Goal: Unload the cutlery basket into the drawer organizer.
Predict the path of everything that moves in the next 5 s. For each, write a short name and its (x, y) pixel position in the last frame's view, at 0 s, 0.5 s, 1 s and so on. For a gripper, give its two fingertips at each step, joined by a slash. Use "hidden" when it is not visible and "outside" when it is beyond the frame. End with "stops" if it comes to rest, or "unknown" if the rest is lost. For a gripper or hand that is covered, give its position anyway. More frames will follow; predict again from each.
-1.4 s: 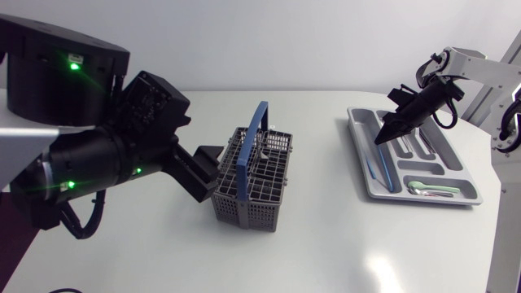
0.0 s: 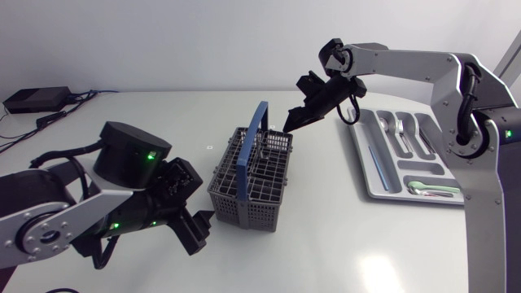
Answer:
silver fork: (262, 162) (258, 166) (255, 170) (252, 173) (252, 173) (252, 173) (250, 173) (248, 168) (250, 167) (252, 172) (252, 173)
robot's left gripper: (192, 189)/(215, 223) (188, 182)/(210, 210) (174, 163)/(196, 185) (136, 136)/(164, 162) (145, 161)/(171, 193) (155, 158)/(183, 187) (157, 159)/(185, 188) (160, 160)/(187, 189) (164, 162)/(190, 191) (168, 166)/(195, 196) (182, 162)/(208, 194)
robot's right gripper: (283, 133)/(296, 129) (292, 157)/(304, 152) (302, 173)/(316, 163) (302, 147)/(319, 127) (250, 176)/(265, 154) (245, 177)/(258, 158) (242, 174)/(251, 161) (246, 167)/(246, 166) (251, 170)/(251, 170) (250, 177)/(258, 165) (246, 174)/(263, 149)

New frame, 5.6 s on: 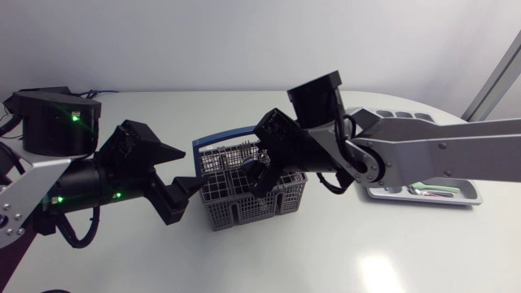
robot's left gripper: (185, 160)/(211, 191) (182, 159)/(208, 189) (182, 159)/(209, 189) (182, 159)/(209, 189) (185, 160)/(211, 191) (215, 148)/(240, 180) (227, 143)/(254, 170) (237, 153)/(254, 169) (241, 157)/(253, 167) (248, 156)/(250, 158) (249, 153)/(251, 154)
robot's right gripper: (240, 170)/(258, 147) (234, 168)/(253, 148) (235, 156)/(247, 145) (244, 156)/(251, 149) (250, 155)/(257, 148) (263, 155)/(277, 141) (303, 149)/(320, 133) (308, 152)/(324, 136) (306, 153)/(322, 137) (306, 158)/(322, 142) (307, 159)/(323, 143)

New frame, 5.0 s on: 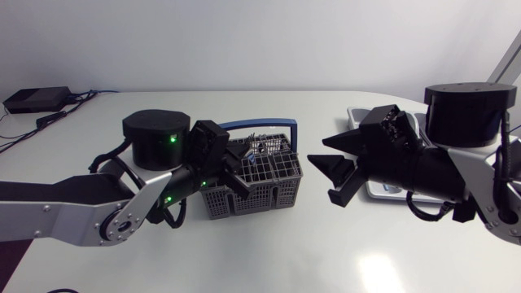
silver fork: (252, 165) (247, 161) (243, 159) (244, 159) (245, 158) (247, 158) (248, 151) (246, 127) (253, 108) (281, 116) (289, 125)
robot's left gripper: (249, 153)/(251, 154) (249, 146)/(251, 147) (241, 146)/(243, 147) (244, 144)/(246, 145) (246, 144)/(248, 146) (247, 144)/(248, 146) (247, 139)/(249, 141) (244, 114)/(246, 115) (251, 95)/(254, 97) (278, 105)/(280, 107) (285, 117)/(287, 118)
robot's right gripper: (307, 159)/(323, 143) (309, 158)/(325, 142) (302, 165)/(317, 151) (282, 173)/(295, 157) (268, 175)/(280, 160) (262, 167)/(263, 166) (259, 169)/(259, 169) (259, 168)/(259, 167) (282, 155)/(296, 136) (292, 147)/(309, 127) (282, 151)/(298, 134)

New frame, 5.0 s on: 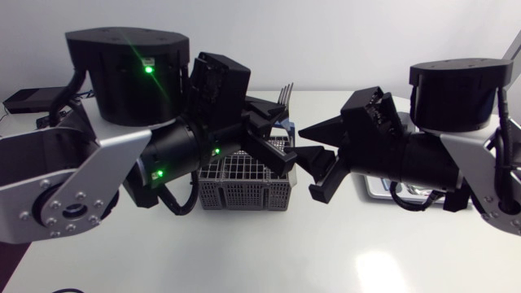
silver fork: (289, 125) (289, 121) (296, 119) (341, 114) (386, 109) (414, 107) (419, 111) (423, 115) (424, 119) (422, 123) (421, 128)
robot's left gripper: (285, 117)/(287, 118) (285, 112)/(287, 113) (284, 112)/(286, 113) (268, 92)/(294, 104) (252, 105)/(285, 125) (246, 105)/(278, 128) (240, 106)/(273, 131) (238, 108)/(271, 133) (239, 107)/(272, 133) stops
robot's right gripper: (282, 151)/(298, 134) (285, 142)/(292, 135) (285, 139)/(286, 138) (290, 142)/(291, 141) (372, 123)/(372, 123) (412, 109)/(412, 109) (419, 109)/(419, 109) (418, 116)/(418, 116) (417, 121)/(417, 121) (414, 127)/(414, 127) (411, 133)/(411, 133)

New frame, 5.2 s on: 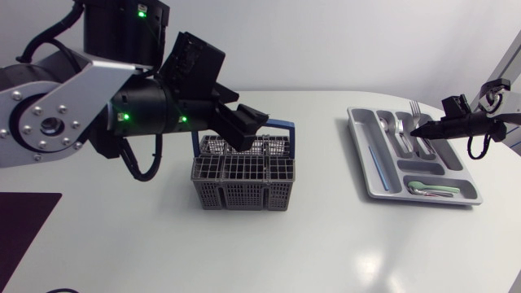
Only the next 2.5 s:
silver fork: (421, 129) (418, 130) (417, 132) (411, 134) (405, 135) (405, 136)
robot's right gripper: (410, 135)/(410, 135) (409, 137)/(409, 137) (408, 139)/(409, 139) (409, 141)/(413, 141) (403, 141)/(413, 140) (398, 139)/(410, 136)

